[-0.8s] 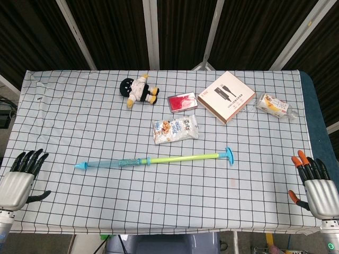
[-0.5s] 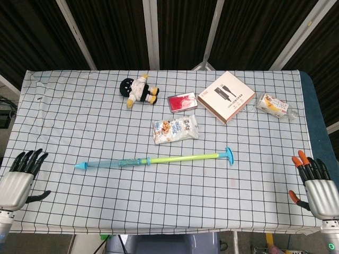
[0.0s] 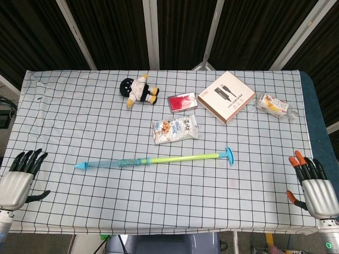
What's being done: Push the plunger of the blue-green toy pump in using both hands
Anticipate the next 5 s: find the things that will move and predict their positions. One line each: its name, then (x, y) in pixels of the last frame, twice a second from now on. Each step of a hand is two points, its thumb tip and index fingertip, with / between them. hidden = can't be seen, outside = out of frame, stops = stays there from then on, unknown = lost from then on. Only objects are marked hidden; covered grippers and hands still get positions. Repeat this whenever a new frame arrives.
blue-green toy pump: (154, 161) (154, 161) (154, 161) (154, 161) (154, 161) (154, 161) (155, 161) (160, 162) (167, 160) stops
left robot hand: (50, 191)/(47, 153) (48, 191)/(45, 153) (49, 190)/(45, 152) (48, 189)/(44, 152) (48, 189)/(43, 151) (47, 189)/(42, 151) (48, 189)/(43, 151) (51, 189)/(48, 152) (66, 180)/(65, 152) (83, 164)/(83, 146) (92, 161)/(92, 145)
right robot hand: (288, 192)/(290, 158) (280, 190)/(282, 157) (252, 175)/(250, 150) (230, 166)/(226, 149) (220, 163)/(217, 150) (218, 162)/(216, 152) (218, 163)/(216, 154) (224, 165)/(223, 157) (231, 165)/(230, 158) stops

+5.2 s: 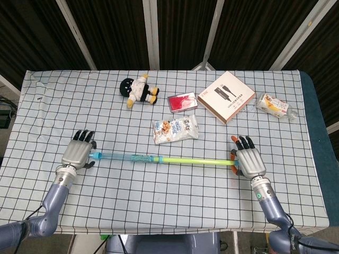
blue-green toy pump: (169, 160) (169, 160) (168, 161) (167, 161) (167, 160) (165, 162) (165, 165) (163, 167) (163, 169) stops
left robot hand: (94, 162)/(95, 148) (101, 161)/(101, 151) (102, 162)/(102, 153) (104, 163)/(104, 154) (109, 164)/(109, 155) (113, 165)/(113, 156) (118, 167)/(118, 159) (120, 169)/(120, 160) (119, 172)/(121, 155) (104, 178)/(108, 146) (75, 182)/(72, 146)
right robot hand: (232, 167)/(232, 159) (233, 167)/(233, 159) (230, 167)/(229, 160) (225, 166)/(224, 159) (220, 165)/(220, 157) (213, 168)/(212, 160) (206, 169)/(206, 162) (200, 173)/(200, 166) (203, 173)/(200, 158) (225, 173)/(220, 146) (265, 173)/(266, 145)

